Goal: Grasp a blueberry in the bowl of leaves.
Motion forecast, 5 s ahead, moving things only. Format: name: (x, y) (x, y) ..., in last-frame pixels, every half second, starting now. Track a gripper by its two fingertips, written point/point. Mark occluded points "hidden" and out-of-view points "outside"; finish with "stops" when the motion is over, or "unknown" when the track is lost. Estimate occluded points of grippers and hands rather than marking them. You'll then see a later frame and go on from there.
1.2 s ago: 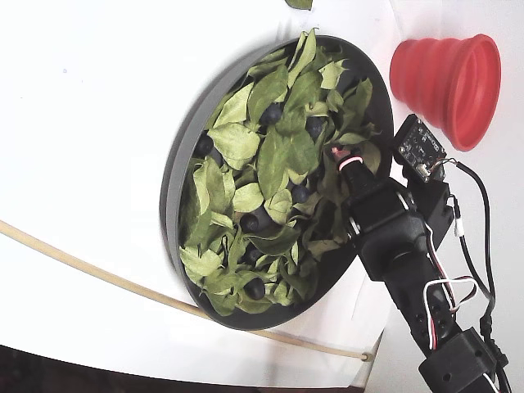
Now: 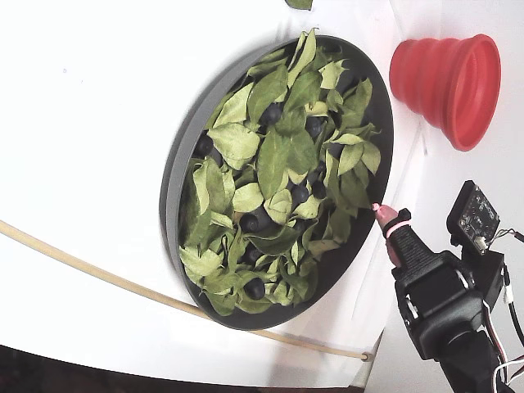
gripper: (391, 234)/(386, 219) (376, 240)/(371, 226) (353, 238)/(346, 224) (330, 238)/(323, 226) (327, 222)/(321, 209) (326, 204)/(320, 192) (318, 200)/(312, 189) (310, 198)/(305, 189) (308, 197)/(306, 193) (308, 196)/(307, 193) (307, 201)/(306, 199)

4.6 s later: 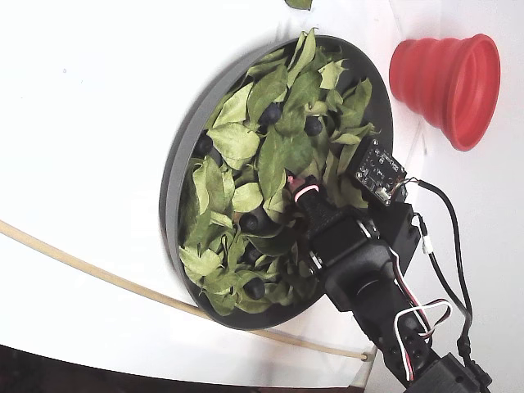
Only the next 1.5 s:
gripper: (307, 199)/(305, 196) (315, 198)/(314, 196) (338, 194)/(336, 191) (348, 192)/(346, 189)

